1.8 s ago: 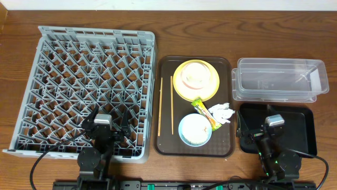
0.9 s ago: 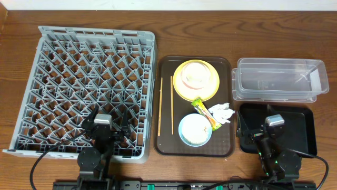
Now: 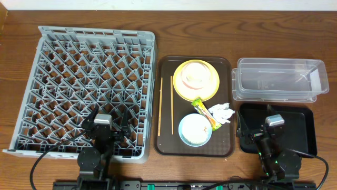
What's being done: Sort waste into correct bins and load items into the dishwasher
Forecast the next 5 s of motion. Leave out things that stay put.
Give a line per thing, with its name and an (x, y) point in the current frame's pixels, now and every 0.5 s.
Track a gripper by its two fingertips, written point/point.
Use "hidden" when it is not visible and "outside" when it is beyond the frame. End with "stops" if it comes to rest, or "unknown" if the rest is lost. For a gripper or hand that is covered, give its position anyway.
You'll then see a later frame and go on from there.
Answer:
robot's left gripper: (98, 107)/(125, 109) (98, 107)/(125, 109) (98, 107)/(125, 109) (97, 100)/(126, 106) (93, 87)/(127, 102) (111, 91)/(139, 92) (141, 102)/(152, 101) (164, 112)/(167, 112) (168, 98)/(180, 99) (172, 104)/(180, 104) (167, 100)/(175, 101)

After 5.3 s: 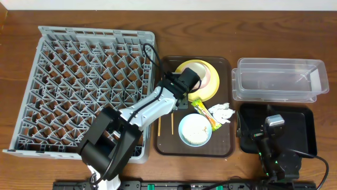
wooden chopstick: (172, 105) (172, 105) (169, 103) (166, 88) (157, 93) (147, 98) (139, 102) stops
robot's left gripper: (169, 100)/(176, 100) (167, 101)/(174, 101) (167, 100)/(168, 100) (165, 85)/(166, 85) (143, 89)/(144, 89) (135, 92)/(144, 93) (159, 98)/(170, 102) (169, 111)/(171, 112) (162, 114)/(163, 114) stops

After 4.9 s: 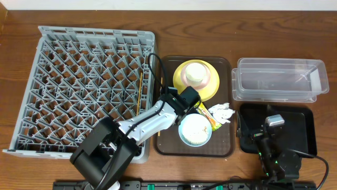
wooden chopstick: (160, 107) (160, 107) (160, 106) (168, 106) (168, 106) (169, 106) (171, 106) (171, 106) (167, 82) (149, 86) (143, 94)
robot's left gripper: (161, 114)/(162, 114) (159, 115)/(160, 115) (159, 114)/(161, 115) (167, 116)/(170, 116) (166, 111)/(176, 112) (167, 109)/(177, 110) (169, 110)/(174, 110) (171, 110)/(172, 110) (166, 90)/(167, 90) (135, 92)/(136, 92) (135, 99)/(143, 101)

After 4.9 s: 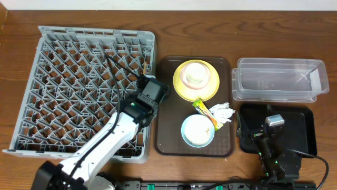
wooden chopstick: (143, 93) (145, 97) stops
robot's left gripper: (139, 99)/(141, 100) (129, 95)/(143, 97) (106, 103)/(133, 103) stops
robot's right gripper: (239, 111)/(267, 106) (239, 111)/(267, 106) (239, 111)/(267, 106) (237, 112)/(264, 105) (242, 117)/(268, 112) (240, 111)/(266, 116) (201, 100)/(217, 100) (176, 122)/(184, 120) (180, 130)/(188, 128) (186, 135)/(190, 134) (187, 137)/(187, 137)

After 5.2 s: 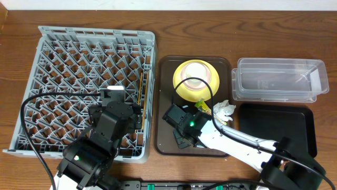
light blue bowl: (200, 130) (211, 118) (256, 108) (286, 113) (289, 116) (290, 119) (291, 122) (292, 120) (292, 120) (287, 120) (248, 122)
rice and food scraps: hidden hidden (260, 109) (287, 117) (287, 125) (285, 133) (284, 142) stops
robot's right gripper: (188, 137)/(188, 137) (194, 121)/(194, 121) (240, 105)/(240, 105) (275, 106)/(275, 106) (281, 113)/(281, 113) (293, 121)/(293, 121) (293, 119)/(293, 119) (293, 117)/(293, 117) (294, 117)/(294, 117) (296, 116)/(296, 116) (263, 89)/(263, 89)

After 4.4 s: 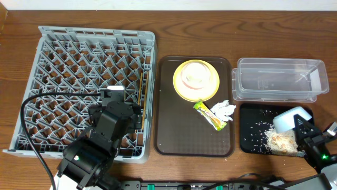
light blue bowl: (292, 119) (253, 122) (214, 124) (181, 127) (179, 129) stops
green and yellow snack wrapper: (210, 116) (210, 116) (210, 116) (210, 116) (210, 116) hidden hidden hidden hidden (212, 125) hidden
robot's right gripper: (296, 116)/(296, 116) (273, 93)/(273, 93) (187, 115)/(187, 115) (171, 134)/(171, 134) (180, 137)/(197, 129) (202, 118)/(212, 115) (207, 123)/(214, 120) (206, 124)/(213, 121) (205, 124)/(213, 121) (213, 128)/(213, 128) (230, 90)/(230, 90)

